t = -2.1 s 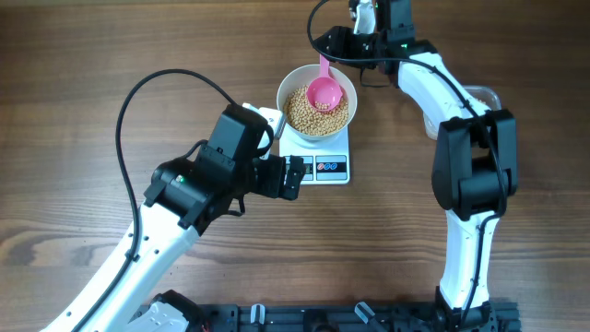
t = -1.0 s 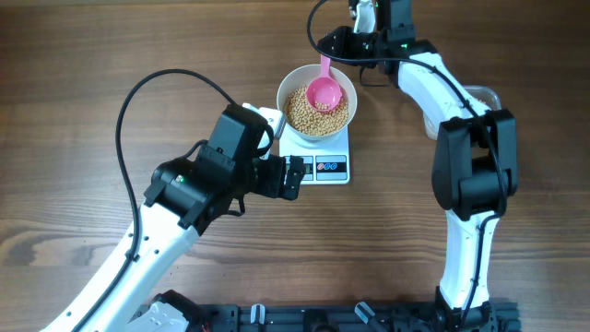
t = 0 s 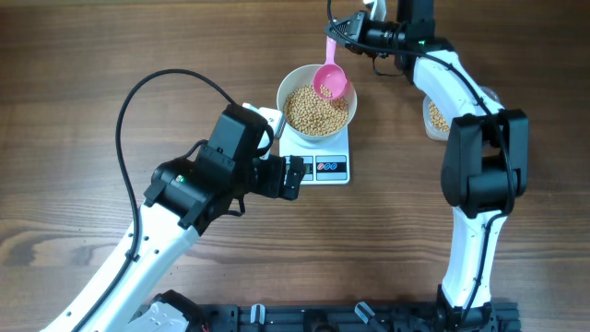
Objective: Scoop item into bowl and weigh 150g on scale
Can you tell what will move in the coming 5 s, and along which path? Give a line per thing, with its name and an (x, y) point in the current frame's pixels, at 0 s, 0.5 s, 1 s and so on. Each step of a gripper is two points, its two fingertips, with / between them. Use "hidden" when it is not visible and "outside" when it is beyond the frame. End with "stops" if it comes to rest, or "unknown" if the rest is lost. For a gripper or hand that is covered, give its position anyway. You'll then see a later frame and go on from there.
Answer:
pink scoop: (330, 74) (353, 56) (407, 85) (444, 95) (472, 94) (480, 80) (479, 73) (478, 69) (474, 62) (474, 57) (480, 65)
robot's right gripper: (326, 30)/(326, 30) (351, 8)/(351, 8) (400, 32)/(400, 32) (414, 63)/(415, 63) (489, 33)/(489, 34) (494, 23)/(494, 24) (495, 19)/(495, 19) (504, 16)/(505, 16) (514, 17)/(514, 18) (524, 16)/(524, 16) (522, 22)/(522, 22)

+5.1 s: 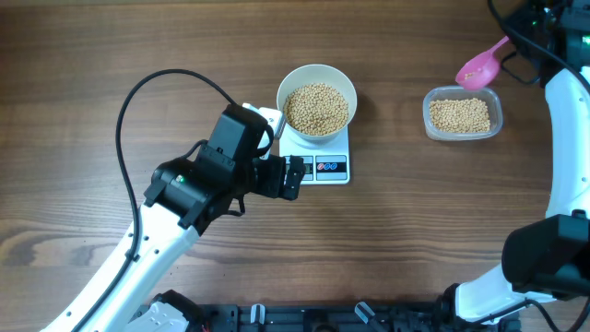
pink scoop: (481, 66) (488, 27) (442, 4) (341, 23) (319, 50) (318, 63) (329, 57) (343, 43) (395, 58) (447, 72) (477, 89)
robot's right gripper: (523, 20)/(523, 20) outside outside outside (302, 1)/(302, 1) (301, 20)/(301, 20) (301, 19)/(301, 19) outside (426, 1)/(427, 1) (465, 27)/(465, 27) (485, 42)/(485, 42)

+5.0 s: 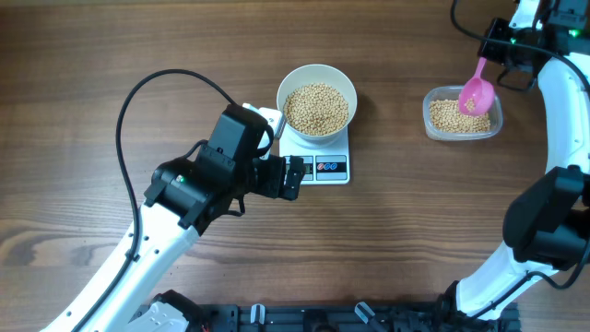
pink scoop: (477, 89) (477, 95) (467, 101) stops
robot's right gripper: (485, 42)/(485, 42) (483, 51)/(484, 51) (477, 52)/(483, 54) (465, 47)/(495, 60) (464, 55)/(500, 75) (475, 73)/(515, 93) (489, 131)/(547, 156) (504, 183)/(570, 205) (503, 196)/(570, 218) (480, 204)/(542, 215) (460, 185)/(517, 192)

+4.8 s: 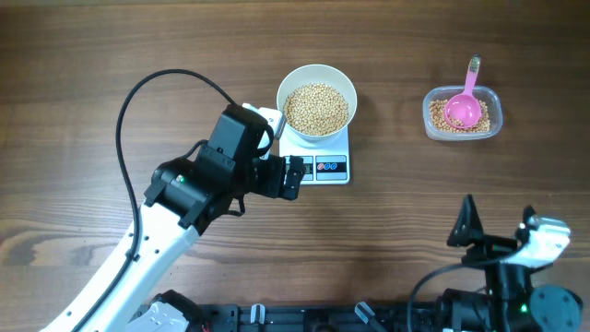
robot's left gripper: (258, 158)/(304, 171) (258, 158)/(304, 171) (258, 158)/(304, 171) (258, 158)/(304, 171) (258, 158)/(304, 171) (258, 158)/(304, 171) (258, 158)/(304, 171) (258, 158)/(304, 171) (258, 158)/(304, 171) (254, 167)/(300, 179) (244, 182)/(290, 195)
robot's right gripper: (466, 193)/(523, 203) (460, 173)/(518, 178) (452, 164)/(507, 168) (447, 166)/(500, 170) stops

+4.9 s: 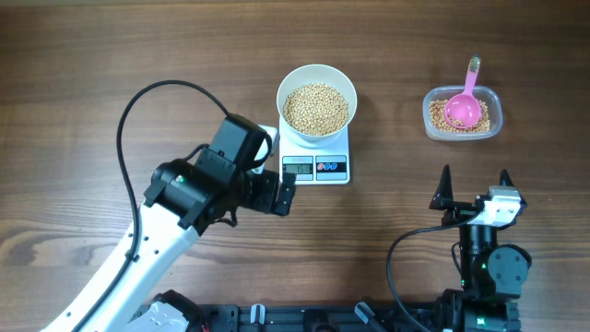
robot's left gripper: (247, 180)/(293, 192) (229, 173)/(276, 188) (194, 166)/(240, 173) (176, 169)/(224, 177) (164, 168)/(214, 175) (166, 175)/(212, 178) (165, 175)/(212, 177) (164, 174)/(212, 178) (156, 175)/(205, 177) stops

